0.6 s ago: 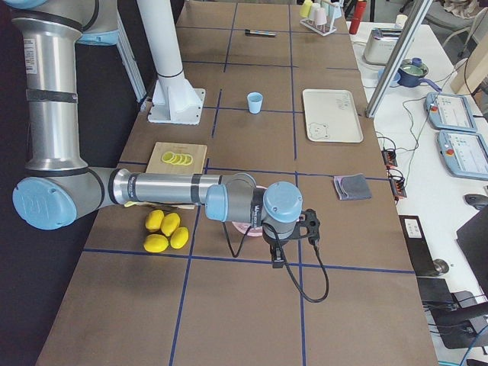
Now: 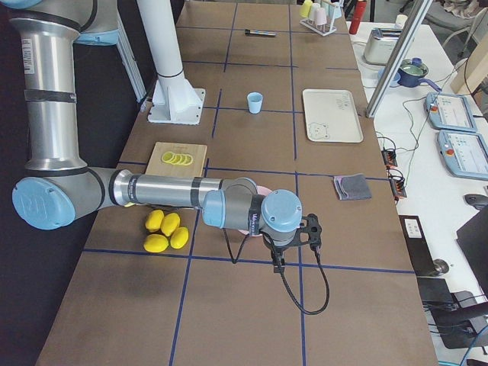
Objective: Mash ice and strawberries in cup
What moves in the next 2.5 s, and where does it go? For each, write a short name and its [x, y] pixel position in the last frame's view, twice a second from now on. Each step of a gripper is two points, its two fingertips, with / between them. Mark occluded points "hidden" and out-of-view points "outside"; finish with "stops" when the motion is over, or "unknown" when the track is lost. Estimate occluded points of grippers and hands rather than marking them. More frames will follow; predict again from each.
robot's right gripper: [275, 234]/[277, 263] [281, 235]/[284, 263] stops

